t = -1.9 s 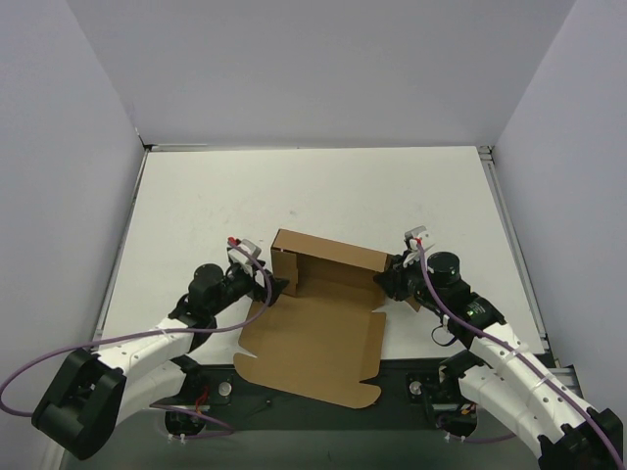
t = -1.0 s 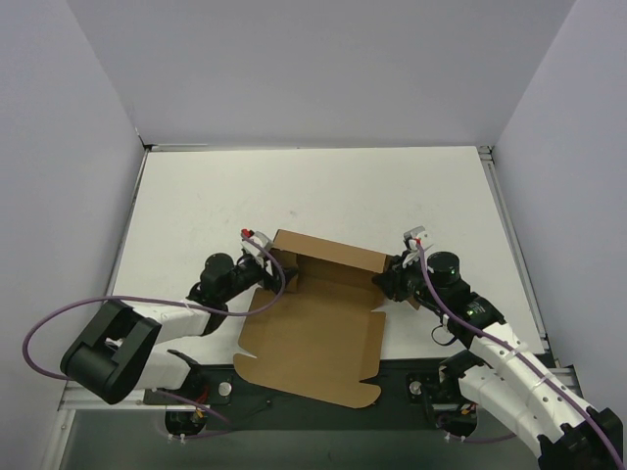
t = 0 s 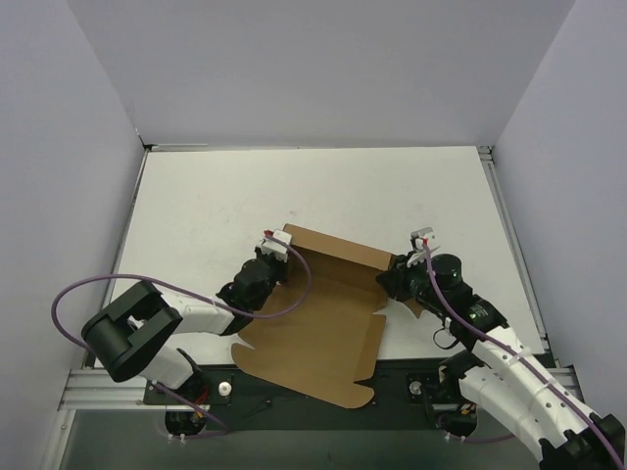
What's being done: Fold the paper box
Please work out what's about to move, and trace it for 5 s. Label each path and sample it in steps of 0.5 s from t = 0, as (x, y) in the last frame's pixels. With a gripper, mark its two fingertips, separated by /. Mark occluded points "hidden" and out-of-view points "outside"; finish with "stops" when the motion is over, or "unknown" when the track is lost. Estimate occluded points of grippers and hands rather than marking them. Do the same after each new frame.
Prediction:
brown cardboard box: (320, 316) (320, 313) (322, 314) (331, 317) (333, 317) (335, 317) (338, 317) (339, 313) (339, 319) (335, 318) (335, 315)
robot's left gripper: (282, 247)/(288, 249) (282, 243)/(287, 244) (283, 244)/(288, 245) (289, 252)/(294, 254) (288, 257)/(293, 258) (287, 260)/(291, 261) (283, 263)/(286, 264) (273, 264)/(297, 272) (260, 246)/(292, 257) (276, 230)/(304, 254) (284, 234)/(301, 256)
robot's right gripper: (377, 277)/(378, 276) (381, 276)/(382, 275) (383, 276)/(384, 276) (378, 284)/(397, 281) (383, 295)/(402, 297) (387, 298)/(394, 299) (390, 296)/(390, 296) (392, 288)/(392, 288) (389, 285)/(389, 286) (381, 282)/(381, 282) (377, 273)/(377, 273)

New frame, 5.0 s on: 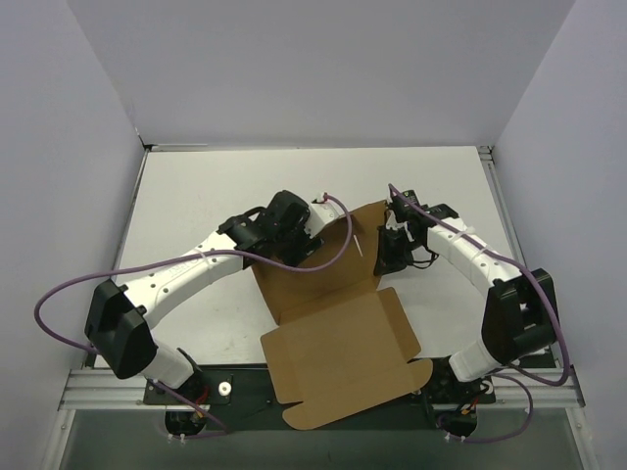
brown cardboard box: (335, 315) (343, 318) (345, 321) stops
robot's left gripper: (284, 234)/(300, 255) (279, 248)/(280, 249) (274, 255)/(275, 256) (277, 263)/(278, 264) stops
robot's right gripper: (376, 273)/(376, 273) (364, 260)/(377, 261) (351, 223)/(370, 228) (337, 215)/(349, 219) (330, 224)/(340, 227) (318, 234)/(326, 235) (330, 243)/(347, 245) (366, 256)/(375, 258) (353, 274)/(361, 273) (361, 237)/(381, 235) (362, 241)/(379, 237)

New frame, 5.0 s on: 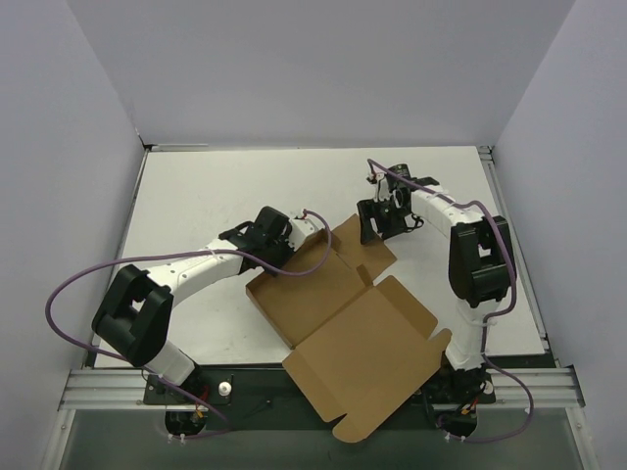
robot's right gripper: (362, 241)/(379, 238) (364, 248)/(375, 246) (367, 245)/(383, 244) (361, 249)/(369, 249) (347, 250)/(350, 249) (331, 263)/(346, 259) (372, 225)/(391, 227) (378, 229)/(394, 233) (353, 254)/(364, 257) (347, 252)/(358, 256) (335, 261)/(346, 263)

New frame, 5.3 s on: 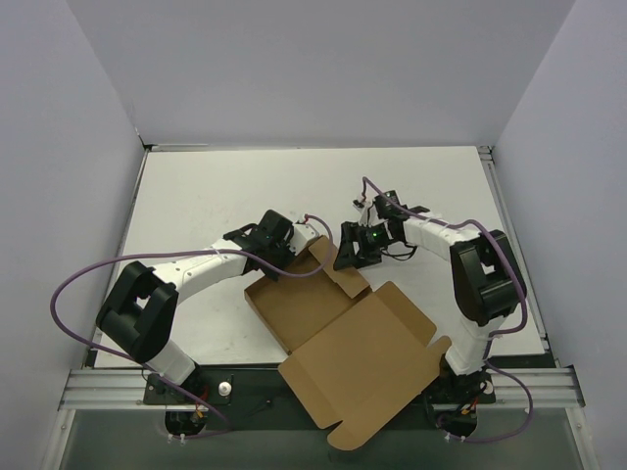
brown cardboard box: (343, 337) (345, 334) (346, 334) (348, 334) (351, 332) (352, 330) (353, 330) (352, 322) (345, 302) (336, 284) (332, 281)
robot's left gripper: (279, 270)/(280, 271) (280, 271)/(281, 272) (281, 271)/(282, 272) (282, 271)/(282, 272) (281, 270)/(282, 271) (279, 270)/(280, 271) (280, 270)/(281, 271) (280, 265)/(281, 266) (253, 257)/(254, 258) (247, 244)/(265, 250) (246, 262)/(258, 266)
robot's right gripper: (335, 268)/(348, 268) (337, 271)/(348, 267) (343, 268)/(348, 266) (346, 266)/(350, 264) (347, 263)/(350, 261) (343, 260)/(348, 257) (345, 257)/(355, 250) (351, 262)/(371, 251) (356, 250)/(381, 247) (375, 263)/(398, 268) (389, 272)/(410, 282)

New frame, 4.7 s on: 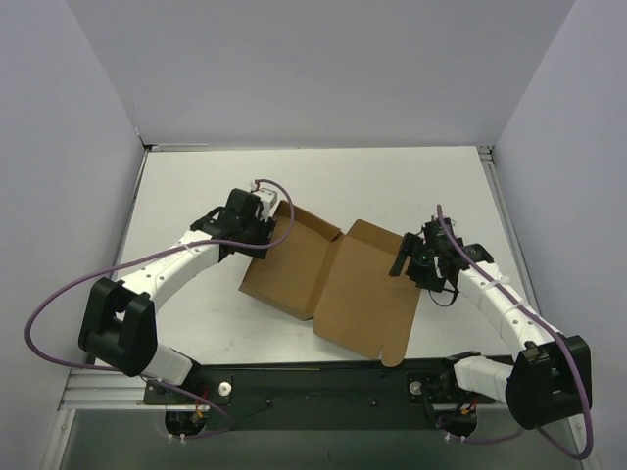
brown cardboard box: (334, 281) (332, 281) (333, 280) (335, 280) (340, 274) (333, 264) (333, 262) (331, 271) (339, 280) (345, 279) (379, 288)
robot's left gripper: (248, 244)/(266, 250) (241, 279)/(250, 280) (244, 281)/(252, 282) (245, 282)/(253, 283) (250, 302)/(258, 303) (264, 315)/(272, 316) (270, 315)/(278, 316) (286, 306)/(296, 306) (295, 294)/(308, 295) (286, 284)/(300, 284) (283, 294)/(297, 294)
robot's right gripper: (391, 274)/(413, 283) (388, 272)/(411, 281) (400, 274)/(423, 287) (397, 286)/(418, 299) (406, 264)/(414, 269) (374, 227)/(380, 228) (369, 221)/(375, 220) (326, 243)/(331, 242) (304, 257)/(321, 250) (342, 252)/(362, 251) (320, 258)/(339, 257)

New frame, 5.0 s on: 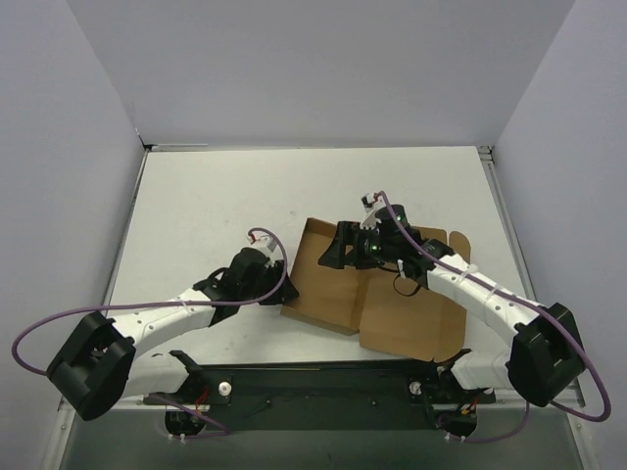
brown cardboard box: (380, 288) (358, 291) (350, 300) (348, 304) (340, 302) (331, 274) (323, 264) (325, 263) (324, 263) (324, 259) (321, 258)
robot's left gripper: (284, 294)/(298, 293) (257, 298)/(268, 295) (251, 291)/(261, 287) (249, 288)/(260, 284) (246, 283)/(257, 279) (245, 291)/(266, 285) (233, 286)/(260, 281) (235, 228)/(266, 237) (250, 226)/(277, 240) (257, 245)/(282, 255) (244, 253)/(273, 260)
robot's right gripper: (321, 260)/(340, 259) (325, 244)/(346, 244) (330, 315)/(349, 321) (310, 335)/(330, 346) (304, 331)/(324, 345) (326, 291)/(349, 299) (327, 272)/(354, 269) (336, 291)/(362, 291) (351, 302)/(375, 311) (360, 285)/(383, 296) (373, 249)/(396, 259)

